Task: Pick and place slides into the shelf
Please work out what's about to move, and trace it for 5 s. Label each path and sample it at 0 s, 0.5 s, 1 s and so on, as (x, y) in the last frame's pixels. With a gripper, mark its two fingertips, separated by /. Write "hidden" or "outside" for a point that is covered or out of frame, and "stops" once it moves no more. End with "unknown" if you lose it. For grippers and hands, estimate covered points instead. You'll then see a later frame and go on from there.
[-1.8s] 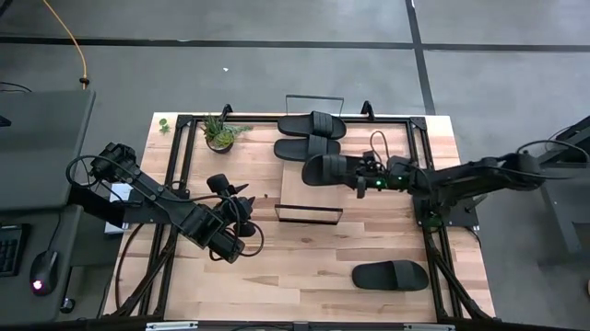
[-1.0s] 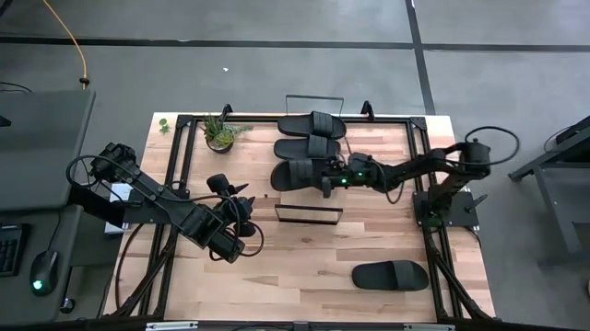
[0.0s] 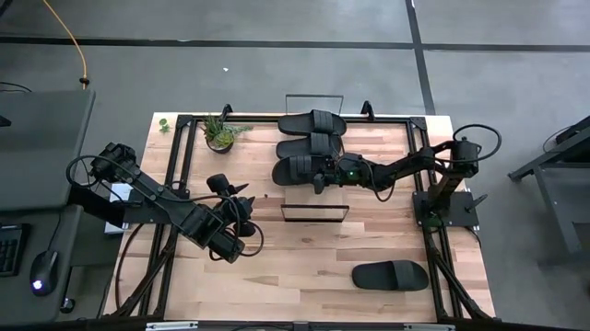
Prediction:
robot's right gripper: (300, 171)/(301, 171) (298, 170)/(302, 166) (297, 169)/(304, 162) (305, 165)/(312, 156) (310, 163)/(317, 154) (304, 179)/(308, 168) (308, 177)/(312, 165) (310, 167)/(316, 156) (304, 166)/(310, 155) (304, 183)/(308, 171) (308, 176)/(313, 165)

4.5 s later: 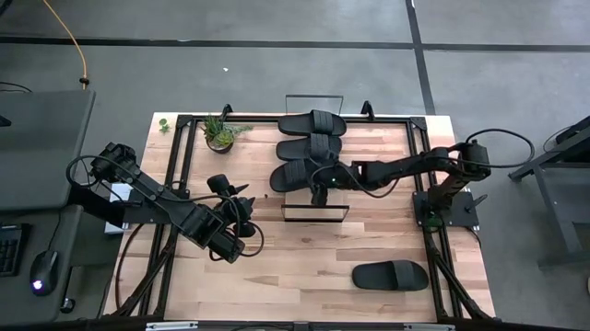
robot's right gripper: (304, 183)/(308, 171) (308, 176)/(313, 165) (309, 181)/(314, 169) (316, 171)/(321, 159) (334, 170)/(339, 158) (337, 188)/(341, 176) (365, 203)/(372, 194) (367, 232)/(374, 224) (375, 261)/(382, 254) (373, 279)/(381, 269) (387, 276)/(397, 265)

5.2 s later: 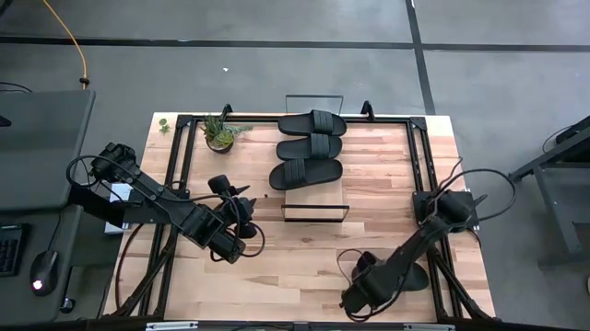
black slide sandal: (390, 276) (390, 276) (390, 276) (390, 276) (391, 275) (392, 275) (392, 274) (384, 273) (366, 269) (344, 272) (323, 272)
robot's right gripper: (392, 283)/(401, 272) (392, 281)/(401, 270) (397, 277)/(405, 267) (396, 277)/(405, 267) (400, 280)/(408, 269) (403, 277)/(409, 269) (403, 270)/(403, 269) (394, 261)/(394, 261) (374, 250)/(374, 250) (346, 253)/(346, 253) (326, 250)/(326, 250)

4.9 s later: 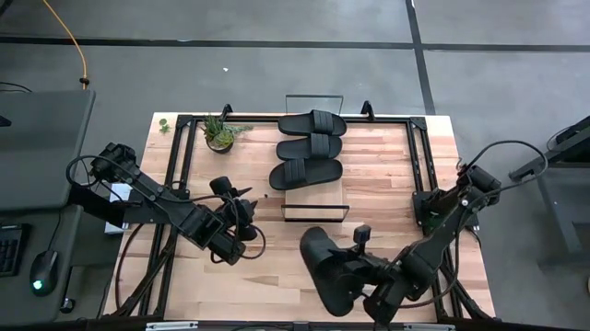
black slide sandal: (327, 271) (305, 277) (295, 284) (295, 297) (295, 300) (296, 304) (296, 294) (295, 282) (295, 269) (302, 246) (309, 221)
robot's left gripper: (251, 189)/(257, 200) (259, 213)/(263, 225) (260, 247)/(259, 260) (264, 266)/(260, 279) (260, 283)/(255, 297) (259, 286)/(254, 299) (258, 291)/(257, 294) (258, 288)/(257, 291) (258, 272)/(258, 274) (270, 240)/(269, 242) (275, 220)/(275, 221)
robot's right gripper: (329, 251)/(329, 251) (303, 256)/(303, 256) (287, 262)/(287, 262) (286, 281)/(286, 281) (284, 283)/(284, 283) (285, 288)/(285, 288) (281, 287)/(281, 287) (277, 278)/(277, 277) (278, 255)/(275, 239) (289, 240)/(286, 224) (307, 223)/(307, 205)

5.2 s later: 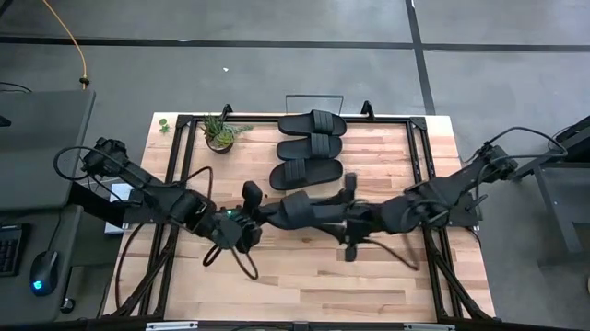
black slide sandal: (312, 211) (312, 194) (313, 186) (314, 191) (313, 191) (311, 192) (311, 195) (309, 197) stops
robot's left gripper: (276, 213)/(276, 214) (284, 194)/(284, 195) (285, 191)/(284, 192) (285, 194)/(285, 195) (283, 192)/(283, 193) (283, 194)/(283, 195) (285, 195)/(285, 196) (282, 195)/(282, 195) (281, 195)/(280, 195) (282, 198)/(281, 199) (282, 197)/(279, 201)
robot's right gripper: (311, 222)/(311, 203) (310, 233)/(308, 215) (312, 238)/(309, 220) (312, 240)/(308, 221) (308, 242)/(305, 223) (301, 243)/(298, 226) (301, 248)/(296, 230) stops

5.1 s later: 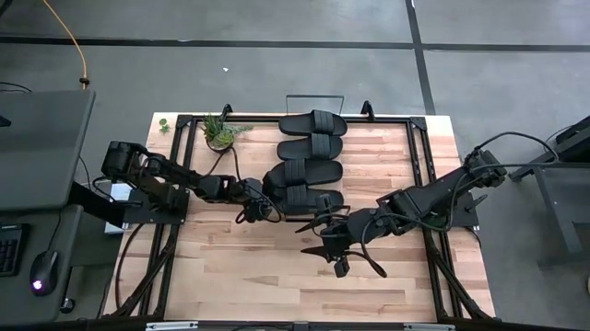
robot's left gripper: (282, 197)/(279, 201) (281, 192)/(276, 199) (272, 190)/(268, 198) (261, 202)/(258, 212) (252, 227)/(248, 238) (257, 214)/(254, 225) (261, 196)/(260, 207) (245, 192)/(243, 202) (245, 191)/(243, 202) (243, 193)/(241, 204) (239, 192)/(237, 203)
robot's right gripper: (301, 250)/(296, 233) (303, 250)/(298, 233) (303, 250)/(298, 233) (300, 244)/(296, 227) (299, 234)/(297, 218) (301, 237)/(298, 221) (298, 203)/(292, 188) (345, 192)/(339, 178) (389, 203)/(381, 188) (393, 207)/(386, 193) (396, 211)/(388, 197)

